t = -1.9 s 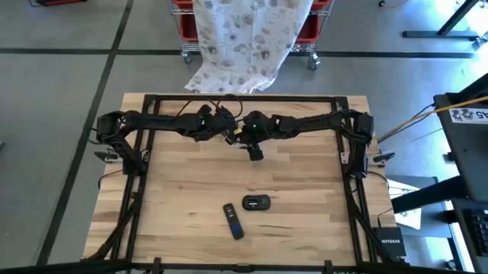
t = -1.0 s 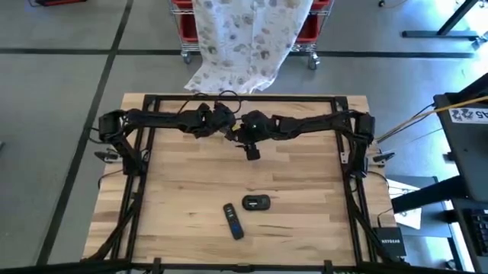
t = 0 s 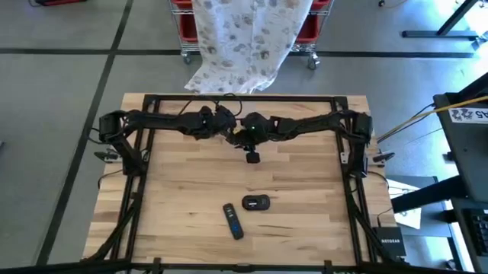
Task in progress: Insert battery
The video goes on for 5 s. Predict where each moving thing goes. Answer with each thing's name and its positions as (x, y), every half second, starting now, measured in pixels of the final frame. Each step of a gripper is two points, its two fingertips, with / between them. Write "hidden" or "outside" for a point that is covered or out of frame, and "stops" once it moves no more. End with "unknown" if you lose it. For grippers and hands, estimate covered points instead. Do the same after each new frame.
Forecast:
small battery: hidden hidden hidden hidden hidden hidden (244, 167) (252, 173) (265, 181) hidden hidden
right gripper: (232, 141)/(233, 136) (232, 139)/(233, 135) (236, 139)/(236, 134) (237, 139)/(237, 135) (237, 139)/(237, 135) (237, 142)/(237, 138) (236, 144)/(236, 139) (238, 142)/(237, 137) (256, 139)/(254, 132) (274, 154)/(271, 147) (286, 182)/(282, 176)

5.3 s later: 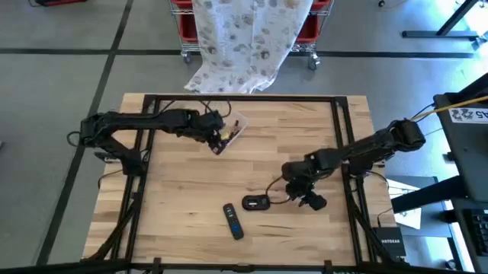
left gripper: (219, 146)/(227, 140) (215, 161)/(222, 156) (211, 177)/(218, 171) (211, 175)/(218, 170) (211, 177)/(218, 172) (210, 181)/(217, 176) (210, 182)/(217, 176) (210, 182)/(217, 177) (210, 182)/(217, 177) (211, 191)/(218, 185) (219, 199)/(226, 191)
right gripper: (294, 199)/(289, 193) (291, 196)/(287, 189) (288, 193)/(285, 186) (278, 187)/(277, 182) (274, 187)/(275, 181) (273, 187)/(274, 181) (272, 187)/(274, 181) (272, 185)/(274, 181) (272, 190)/(273, 186) (264, 195)/(264, 191) (257, 196)/(257, 192)

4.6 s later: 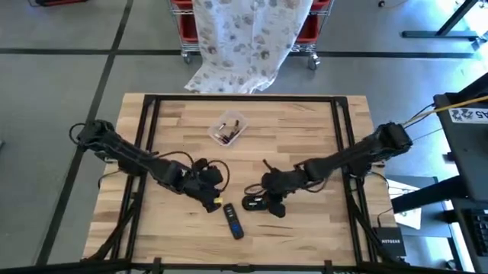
black oval device: (256, 202) (256, 202) (255, 202) (256, 199) (258, 196) (258, 194) (256, 193) (255, 193) (252, 191) stops
left gripper: (211, 194)/(219, 188) (220, 200)/(227, 192) (232, 206)/(236, 197) (242, 204)/(244, 196) (241, 211)/(241, 200) (246, 208)/(245, 197) (244, 204)/(244, 194) (243, 200)/(244, 191) (242, 197)/(243, 189) stops
right gripper: (262, 196)/(262, 192) (255, 196)/(255, 193) (255, 196)/(255, 193) (254, 195)/(254, 191) (255, 193)/(255, 189) (253, 193)/(253, 189) (251, 192)/(251, 188) (249, 192)/(249, 188) stops

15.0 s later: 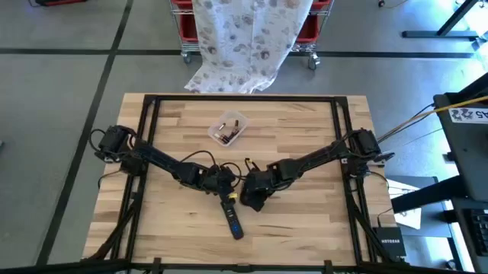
black oval device: (252, 195) (248, 188) (246, 187) hidden hidden hidden hidden (245, 189) stops
right gripper: (246, 193)/(246, 189) (240, 188)/(240, 183) (238, 188)/(238, 183) (238, 188)/(238, 184) (239, 189)/(239, 184) (240, 189)/(240, 185) (240, 189)/(240, 184) (240, 188)/(240, 184) (239, 191)/(239, 186) (241, 192)/(241, 187) (244, 193)/(243, 189)

